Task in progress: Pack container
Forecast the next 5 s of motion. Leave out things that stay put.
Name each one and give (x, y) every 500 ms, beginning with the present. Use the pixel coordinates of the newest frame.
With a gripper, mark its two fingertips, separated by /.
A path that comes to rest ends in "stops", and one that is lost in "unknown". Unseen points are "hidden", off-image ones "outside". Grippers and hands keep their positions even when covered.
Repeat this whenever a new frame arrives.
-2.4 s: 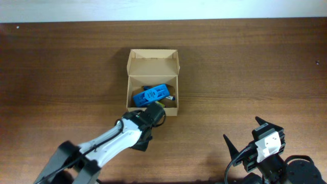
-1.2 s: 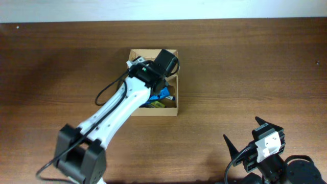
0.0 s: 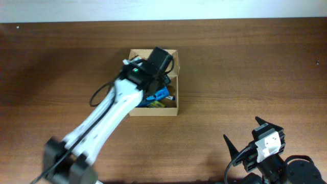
cardboard box with hinged lid: (153, 83) (153, 83) (153, 83) (153, 83) (153, 83) (153, 83) (153, 82) (154, 81) (155, 77) (155, 69) (155, 68)
yellow highlighter: (155, 103) (155, 103) (155, 103) (155, 103) (155, 103) (155, 103) (156, 103) (156, 103) (157, 102) (158, 97) hidden
robot's left gripper: (137, 93)/(159, 79) (129, 93)/(152, 76) (125, 98)/(150, 81) (100, 86)/(119, 65) (91, 65)/(91, 65) (112, 66)/(112, 66) (126, 72)/(126, 72) (135, 70)/(135, 70) (136, 68)/(136, 68) (135, 54)/(135, 54) (135, 53)/(135, 53)
robot's right gripper: (225, 134)/(254, 118) (225, 134)/(254, 118) (225, 126)/(257, 110) (199, 68)/(231, 57) (201, 45)/(201, 45) (202, 60)/(202, 60) (189, 70)/(189, 70) (179, 68)/(179, 68) (176, 64)/(176, 64) (174, 55)/(174, 55) (175, 48)/(175, 48)

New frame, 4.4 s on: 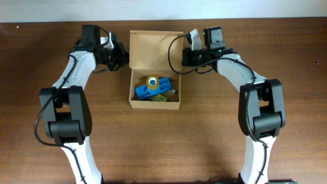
cardboard box with hinged lid: (155, 70) (155, 66) (154, 78) (154, 86) stops
yellow tape roll: (153, 82) (151, 91) (150, 92) (150, 93) hidden hidden hidden hidden hidden hidden hidden
robot's left gripper: (135, 56)/(135, 56) (135, 53)/(135, 53) (134, 53)/(134, 53) (131, 65)/(131, 65) (118, 75)/(118, 75) (115, 78)/(115, 78) (107, 71)/(111, 69) (87, 68)/(114, 59) (57, 101)/(94, 98) (72, 132)/(105, 133) (89, 138)/(118, 141)
robot's right gripper: (174, 57)/(174, 57) (175, 49)/(175, 49) (175, 51)/(175, 51) (169, 70)/(169, 70) (153, 87)/(153, 87) (153, 90)/(153, 90) (143, 82)/(154, 76) (144, 80)/(165, 64) (197, 98)/(222, 73) (225, 150)/(251, 125) (232, 164)/(259, 142)

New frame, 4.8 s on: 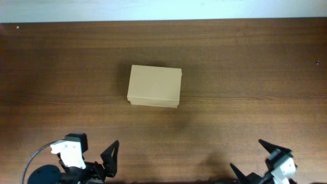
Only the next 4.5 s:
robot's left gripper: (87, 138)/(116, 140) (90, 138)/(118, 141) (74, 132)/(105, 130) (79, 136)/(108, 134) (84, 140)/(111, 138) stops
robot's right gripper: (231, 163)/(258, 140) (232, 164)/(259, 142) (232, 164)/(259, 142) (232, 164)/(258, 142) (232, 164)/(258, 142) (232, 164)/(258, 142) (231, 154)/(260, 136) (222, 134)/(248, 126) (223, 136)/(248, 132) (222, 136)/(247, 132)

